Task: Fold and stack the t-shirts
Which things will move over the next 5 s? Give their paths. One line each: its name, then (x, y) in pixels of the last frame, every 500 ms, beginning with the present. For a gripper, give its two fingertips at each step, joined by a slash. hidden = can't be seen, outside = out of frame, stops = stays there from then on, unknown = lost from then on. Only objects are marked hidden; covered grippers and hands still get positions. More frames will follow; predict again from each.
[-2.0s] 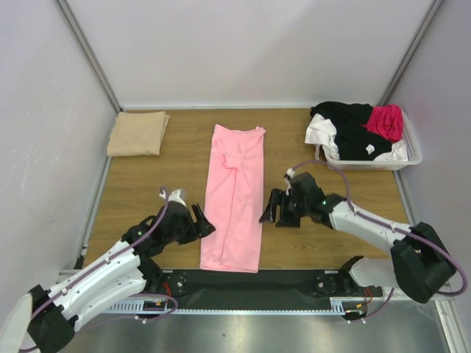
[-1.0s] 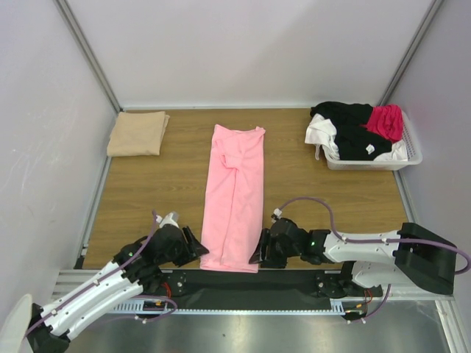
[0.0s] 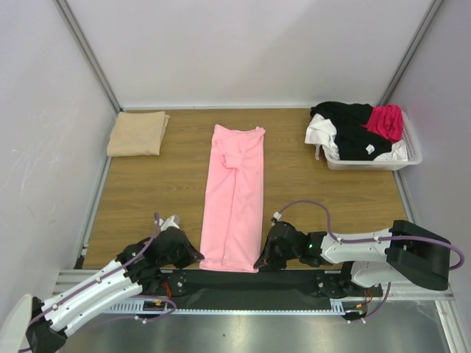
pink t-shirt: (234, 200) (233, 194) (235, 184) (237, 174) (239, 165) (239, 163) (239, 161) stops
robot's left gripper: (202, 257)/(202, 257) (200, 248)/(200, 248) (206, 215)/(206, 215) (215, 184)/(215, 184) (217, 175)/(217, 175) (216, 168)/(216, 168) (216, 169)/(216, 169) (215, 164)/(215, 164) (207, 144)/(218, 136) (205, 163)/(222, 157) (211, 188)/(226, 184)
robot's right gripper: (255, 266)/(255, 266) (255, 249)/(255, 249) (254, 210)/(254, 210) (259, 182)/(259, 182) (260, 168)/(260, 168) (257, 159)/(257, 159) (256, 162)/(256, 162) (256, 162)/(257, 162) (251, 142)/(259, 147) (256, 149)/(264, 155) (236, 151)/(243, 155)

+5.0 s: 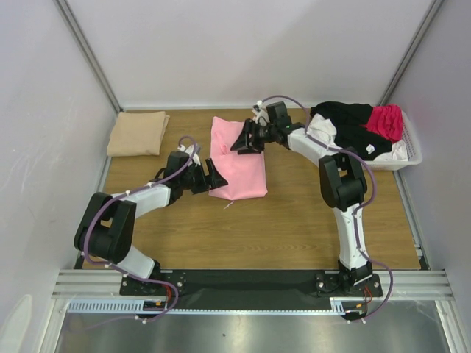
robot's left gripper: (212, 187)/(227, 183) (215, 187)/(229, 183) (213, 197)/(225, 192) (211, 199)/(221, 194) (200, 170)/(217, 165) (216, 159)/(229, 153) (222, 160)/(234, 154) (220, 166)/(233, 161) (209, 150)/(224, 146) (206, 156)/(221, 153) (205, 159)/(219, 155)
robot's right gripper: (231, 150)/(238, 153) (217, 163)/(223, 167) (218, 162)/(224, 166) (218, 162)/(225, 165) (220, 145)/(228, 148) (247, 173)/(256, 176) (253, 196)/(260, 198) (257, 192)/(265, 195) (252, 147)/(261, 150) (255, 157)/(263, 159) (256, 161)/(260, 162)

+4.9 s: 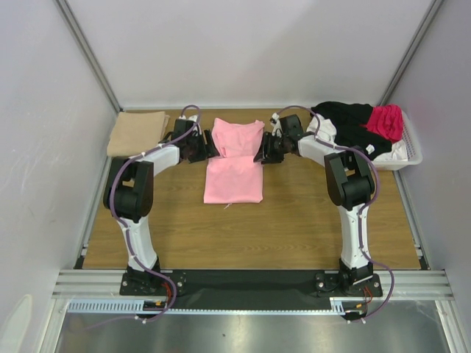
robot's left gripper: (205, 158)/(219, 155) (205, 160)/(219, 156) (208, 159)/(218, 155) (213, 156)/(217, 155) (210, 157)/(216, 156) (208, 142)/(217, 140) (226, 147)/(233, 143) (231, 143)/(238, 139) (231, 153)/(238, 150) (226, 138)/(237, 135) (208, 157)/(223, 153)
robot's right gripper: (255, 161)/(261, 162) (258, 161)/(258, 161) (260, 159)/(260, 159) (260, 158)/(260, 158) (263, 159)/(266, 160) (261, 143)/(266, 144) (253, 148)/(257, 149) (255, 155)/(259, 157) (258, 152)/(261, 154) (258, 148)/(263, 150) (262, 156)/(273, 161)

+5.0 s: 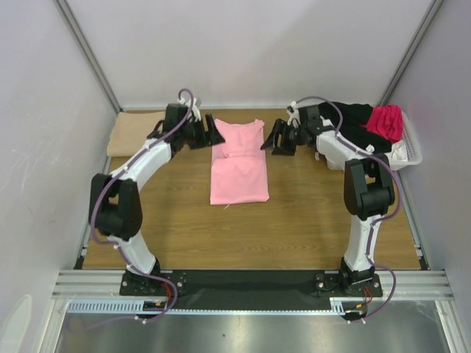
pink t-shirt: (239, 163) (239, 163) (239, 163) (239, 163) (242, 179) (241, 179) (239, 178) (237, 176) (238, 164) (239, 170) (242, 198)
robot's left gripper: (210, 145)/(225, 141) (203, 203)/(218, 197) (207, 204)/(219, 197) (212, 201)/(216, 198) (213, 211)/(213, 211) (209, 234)/(209, 234) (209, 199)/(209, 199) (210, 178)/(210, 178) (213, 159)/(213, 159) (211, 182)/(211, 182) (207, 222)/(207, 222)
robot's right gripper: (261, 149)/(272, 154) (262, 199)/(273, 204) (261, 196)/(270, 200) (265, 198)/(266, 198) (268, 211)/(268, 211) (271, 230)/(271, 230) (271, 197)/(271, 197) (266, 174)/(266, 174) (264, 158)/(264, 158) (270, 178)/(270, 178) (276, 222)/(276, 222)

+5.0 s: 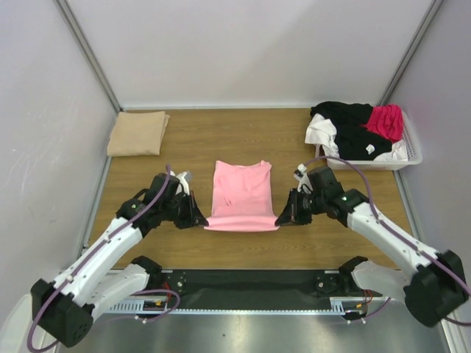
pink t-shirt: (242, 199) (242, 196) (241, 189) (240, 169) (239, 154) (238, 162) (238, 178) (237, 186) (236, 182) (235, 173) (233, 163)
robot's left gripper: (207, 223)/(207, 223) (208, 214)/(208, 214) (211, 179)/(211, 179) (214, 158)/(214, 158) (212, 147)/(212, 147) (212, 164)/(212, 164) (208, 207)/(208, 207) (205, 219)/(205, 219) (208, 202)/(208, 202) (206, 164)/(206, 164) (205, 153)/(205, 153)
robot's right gripper: (277, 223)/(277, 223) (275, 216)/(275, 216) (273, 182)/(273, 182) (271, 159)/(271, 159) (266, 142)/(266, 142) (270, 162)/(270, 162) (275, 201)/(275, 201) (274, 213)/(274, 213) (269, 193)/(269, 193) (261, 155)/(261, 155) (255, 138)/(255, 138)

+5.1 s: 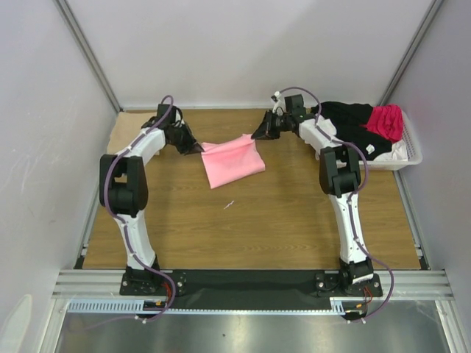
robot's left gripper: (203, 151)/(203, 151) (187, 128)/(203, 118) (223, 126)/(236, 119) (232, 140)/(241, 130) (236, 141)/(243, 130) (235, 138)/(241, 127) (231, 122)/(240, 114) (216, 153)/(226, 144) (211, 145)/(219, 135) (209, 141)/(216, 132) (218, 122)/(228, 118)
robot's right gripper: (253, 138)/(253, 138) (244, 113)/(256, 117) (250, 116)/(263, 121) (245, 144)/(257, 152) (248, 149)/(255, 153) (256, 161)/(262, 163) (249, 125)/(256, 127) (237, 129)/(243, 132) (239, 140)/(245, 142) (244, 135)/(250, 137) (254, 134)/(260, 137)

